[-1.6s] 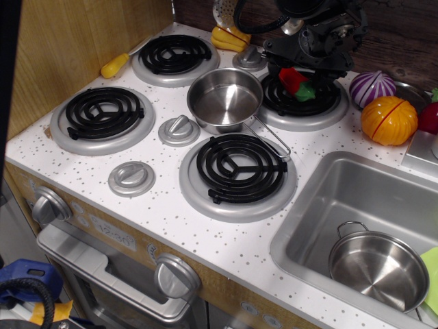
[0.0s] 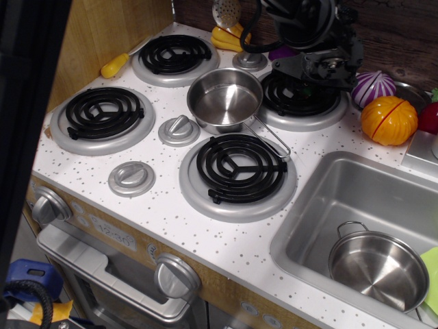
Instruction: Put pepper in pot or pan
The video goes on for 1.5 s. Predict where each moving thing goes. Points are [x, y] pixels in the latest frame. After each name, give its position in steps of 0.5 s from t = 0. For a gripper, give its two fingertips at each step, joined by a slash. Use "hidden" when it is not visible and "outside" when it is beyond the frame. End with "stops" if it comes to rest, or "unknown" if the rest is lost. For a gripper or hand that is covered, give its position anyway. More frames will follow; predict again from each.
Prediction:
red toy pepper with green stem: [297, 84] [267, 60] [244, 66] [224, 86]
black robot gripper: [287, 88]/[311, 95] [253, 63]/[278, 73] [228, 67]/[251, 79] [207, 88]/[232, 100]

